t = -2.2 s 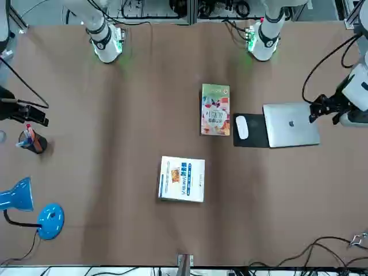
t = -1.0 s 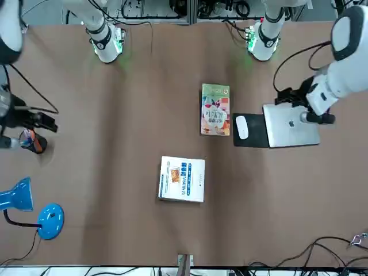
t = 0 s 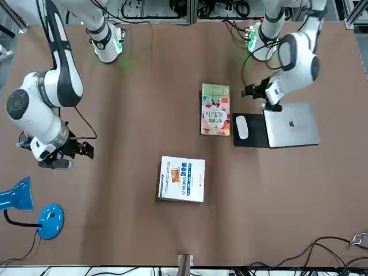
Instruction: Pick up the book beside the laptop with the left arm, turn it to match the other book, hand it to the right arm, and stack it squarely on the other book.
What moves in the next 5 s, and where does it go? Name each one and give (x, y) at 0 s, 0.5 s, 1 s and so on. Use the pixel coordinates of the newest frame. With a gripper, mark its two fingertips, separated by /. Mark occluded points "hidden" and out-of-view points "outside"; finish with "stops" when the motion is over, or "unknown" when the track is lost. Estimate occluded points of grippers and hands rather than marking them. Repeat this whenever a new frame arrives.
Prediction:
colorful book with green band: (216, 110) (216, 110) (216, 110) (216, 110) (214, 111) (212, 112) (210, 114) (210, 122) (213, 128) (221, 133) (224, 149)
left gripper: (93, 158)/(94, 150) (94, 158)/(95, 149) (95, 158)/(97, 149) (95, 158)/(97, 149) (100, 159)/(101, 150) (105, 160)/(106, 152) (110, 161)/(112, 154) (111, 161)/(112, 154) (111, 162)/(112, 154) (114, 164)/(116, 157) (121, 166)/(125, 161)
right gripper: (243, 96)/(246, 89) (233, 96)/(236, 90) (224, 95)/(227, 90) (223, 95)/(225, 91) (222, 97)/(224, 93) (221, 99)/(223, 95) (220, 101)/(221, 97) (221, 109)/(222, 105) (225, 114)/(227, 110) (235, 118)/(237, 115) (239, 135)/(241, 131)

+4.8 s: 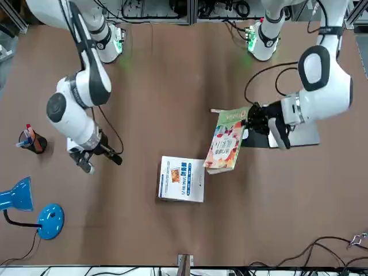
colorful book with green band: (227, 140) (219, 163) (198, 171) (187, 173) (187, 173) (185, 173) (184, 173) (183, 170) (182, 166) stops
right gripper: (242, 124)/(244, 121) (235, 150)/(237, 147) (213, 162)/(215, 159) (203, 169)/(205, 166) (203, 171)/(204, 169) (201, 173)/(203, 170) (200, 175)/(202, 172) (198, 172)/(200, 169) (195, 168)/(197, 165) stops

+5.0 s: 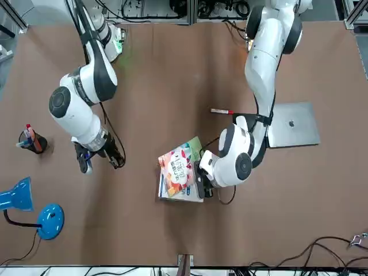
colorful book with green band: (183, 166) (184, 166) (184, 167) (184, 167) (184, 167) (184, 167) (184, 167) (182, 169) (182, 171) stops
left gripper: (116, 168)/(123, 164) (146, 167)/(152, 163) (175, 165)/(181, 162) (190, 169)/(195, 165) (197, 170)/(202, 166) (199, 169)/(204, 165) (198, 172)/(203, 168) (194, 178)/(199, 175) (194, 183)/(199, 179) (194, 187)/(198, 183) (195, 188)/(199, 185)
right gripper: (194, 167)/(196, 163) (213, 169)/(214, 162) (231, 170)/(231, 162) (274, 163)/(275, 153) (301, 137)/(302, 128) (298, 107)/(299, 99) (296, 111)/(297, 103) (305, 114)/(305, 106) (304, 115)/(304, 107) (304, 117)/(304, 109) (305, 118)/(305, 110)

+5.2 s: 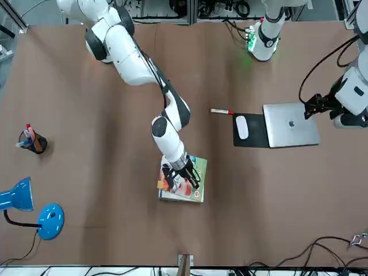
left gripper: (195, 189)/(200, 185) (196, 181)/(201, 177) (178, 191)/(183, 188) (170, 193)/(175, 190) (164, 193)/(170, 190) (164, 192)/(169, 189) (164, 191)/(170, 189) (166, 193)/(171, 190) stops

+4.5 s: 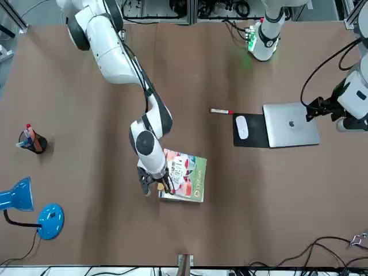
left gripper: (167, 193)/(173, 191) (168, 194)/(173, 192) (168, 196)/(173, 193) (168, 197)/(173, 195) (169, 197)/(174, 195) (173, 191)/(179, 188) (169, 183)/(175, 179) (132, 197)/(138, 191) (67, 189)/(71, 183) (40, 149)/(44, 141) (42, 133)/(44, 125)

